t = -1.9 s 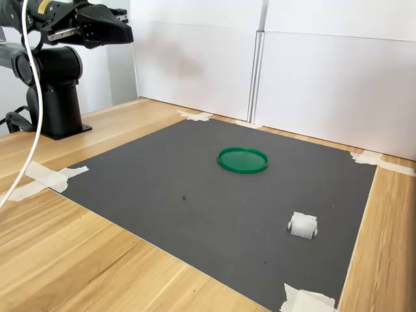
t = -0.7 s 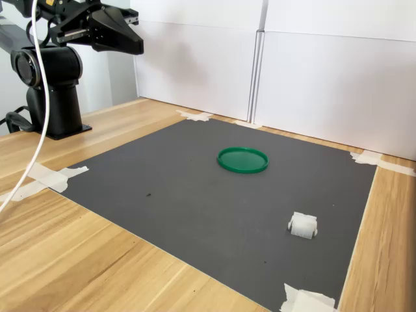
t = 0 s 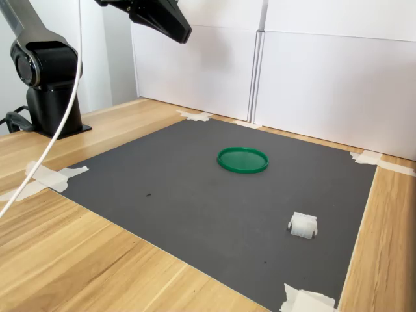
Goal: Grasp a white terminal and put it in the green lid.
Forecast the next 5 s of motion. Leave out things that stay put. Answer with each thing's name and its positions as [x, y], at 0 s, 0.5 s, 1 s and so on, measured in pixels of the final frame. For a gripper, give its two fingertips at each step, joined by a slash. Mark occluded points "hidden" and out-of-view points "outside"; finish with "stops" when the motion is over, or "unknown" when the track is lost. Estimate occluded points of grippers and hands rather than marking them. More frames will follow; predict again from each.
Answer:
gripper: [187, 41]/[187, 41] [233, 32]/[233, 32] [262, 54]/[262, 54] [282, 72]/[282, 72] [287, 93]/[291, 96] [299, 98]/[323, 116] [304, 121]/[322, 147] [293, 156]/[312, 185] [288, 173]/[306, 202] [285, 167]/[302, 197] [284, 169]/[298, 202]

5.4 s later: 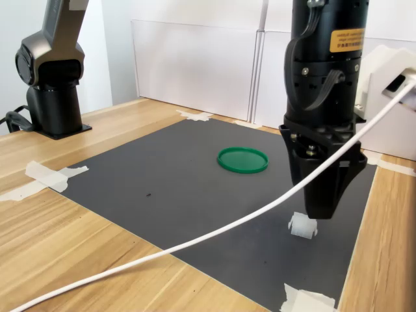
white terminal block: [303, 226] [303, 226] [303, 227] [315, 182] [328, 137] [315, 110] [264, 109] [246, 123] [239, 141] [241, 151] [241, 152]
gripper: [302, 183]/[318, 216] [295, 200]/[308, 236] [292, 208]/[304, 242] [290, 231]/[292, 238] [323, 160]/[327, 164] [309, 103]/[314, 105] [257, 106]/[260, 108] [237, 132]/[241, 134] [236, 143]/[240, 145] [236, 146]/[247, 153] [267, 80]/[283, 77]

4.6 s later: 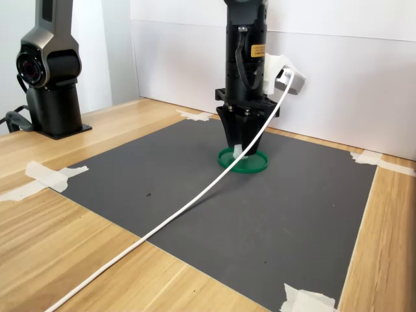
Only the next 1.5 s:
gripper: [235, 144]/[251, 154] [277, 47]/[284, 44] outside outside

